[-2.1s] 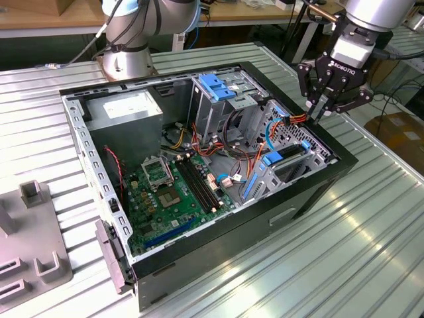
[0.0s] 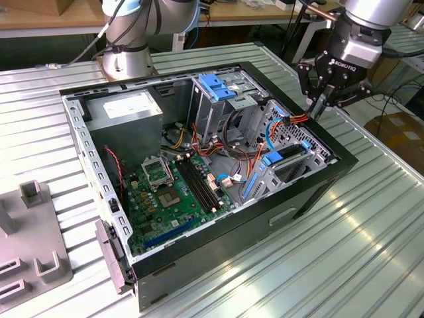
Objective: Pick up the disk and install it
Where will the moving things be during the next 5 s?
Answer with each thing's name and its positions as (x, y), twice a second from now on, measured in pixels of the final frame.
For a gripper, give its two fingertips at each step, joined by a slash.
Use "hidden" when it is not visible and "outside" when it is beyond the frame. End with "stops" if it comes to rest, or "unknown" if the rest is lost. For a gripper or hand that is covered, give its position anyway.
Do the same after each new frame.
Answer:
gripper: (309, 113)/(316, 116) (306, 108)/(313, 111) (304, 107)/(311, 109) (303, 106)/(312, 109) (303, 105)/(313, 109) (304, 105)/(314, 108) (304, 105)/(315, 108) (304, 107)/(314, 108) (303, 109)/(313, 110) (302, 111)/(312, 112) (302, 113)/(312, 112)

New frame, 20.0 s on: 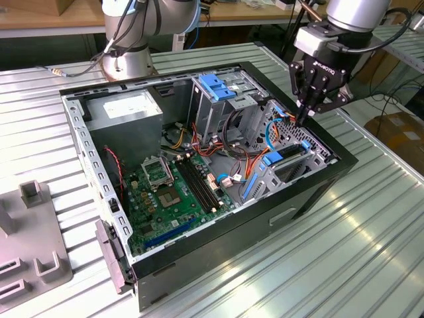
black SATA power connector with colored wires: (297, 123) (296, 125) (294, 126) (292, 128) (291, 128) (293, 132) (294, 139) (294, 141) stops
gripper: (301, 118)/(303, 120) (300, 120)/(303, 122) (297, 122)/(300, 124) (296, 122)/(298, 125) (296, 122)/(298, 125) (297, 125)/(300, 127) (298, 134)/(301, 137) (297, 137)/(300, 139) stops

